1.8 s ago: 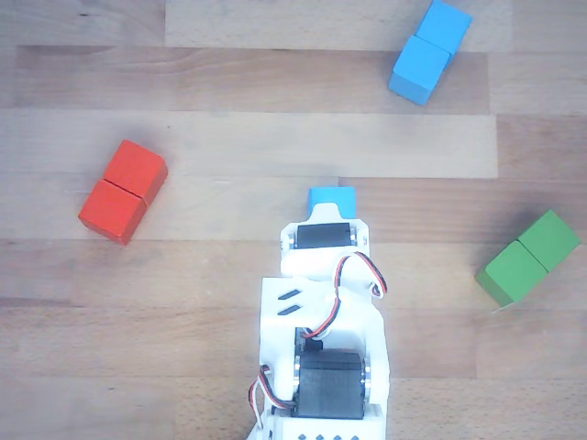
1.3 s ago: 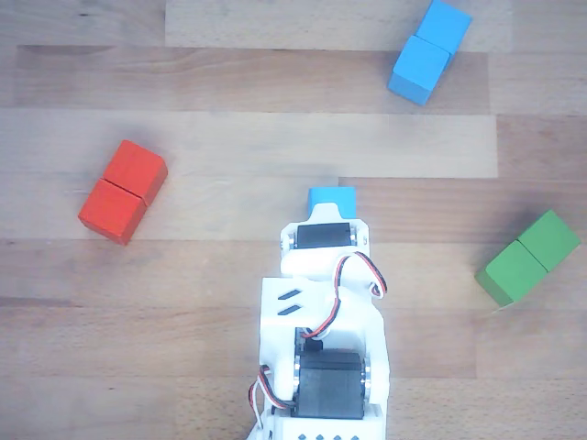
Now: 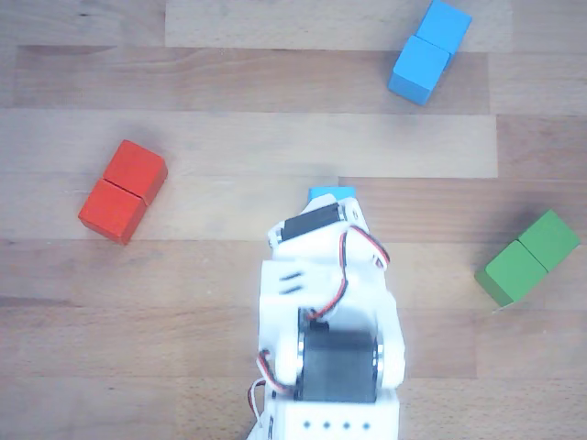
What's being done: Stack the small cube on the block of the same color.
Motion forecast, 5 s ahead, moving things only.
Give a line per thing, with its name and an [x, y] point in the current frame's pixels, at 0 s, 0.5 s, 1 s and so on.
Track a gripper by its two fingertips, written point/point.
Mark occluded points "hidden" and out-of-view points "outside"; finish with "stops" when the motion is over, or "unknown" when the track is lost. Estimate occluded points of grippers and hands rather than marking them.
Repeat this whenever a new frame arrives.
white robot gripper: [320, 197]/[323, 211] [342, 186]/[343, 199] [354, 184]/[352, 210] [351, 183]/[348, 225] [345, 176]/[342, 228] [340, 168]/[337, 231] [337, 171]/[335, 232] [337, 182]/[334, 232] [340, 180]/[337, 222] [355, 133]/[353, 176] [411, 64]/[404, 107]

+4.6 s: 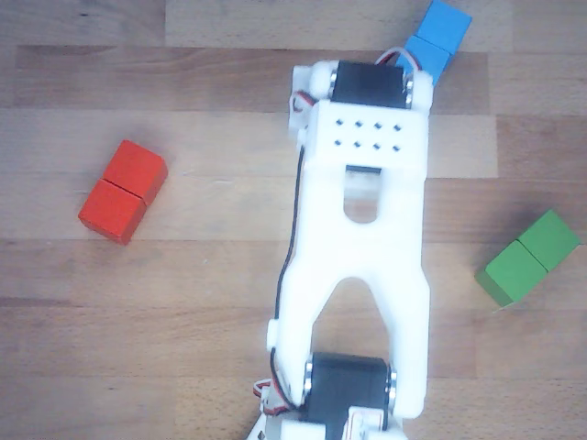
white robot gripper: [359, 124]/[356, 167] [425, 49]/[416, 92] [430, 16]/[421, 58] [437, 16]/[427, 58] [444, 16]/[434, 59] [445, 14]/[435, 56] [444, 12]/[434, 54] [445, 10]/[434, 56] [448, 2]/[433, 66] [448, 2]/[433, 66] [496, 23]/[473, 85]

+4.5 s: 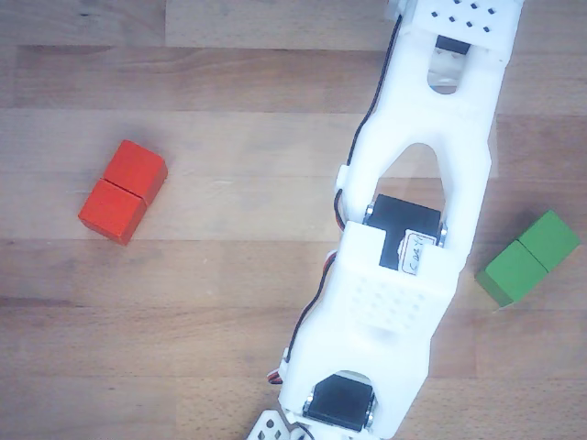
white robot gripper: [448, 2]/[433, 66] [496, 23]/[473, 85] [545, 45]/[514, 104] [537, 84]/[510, 136] [404, 151]/[396, 190] [342, 177]/[344, 195] [335, 176]/[336, 193] [328, 176]/[329, 191] [323, 175]/[323, 190] stops

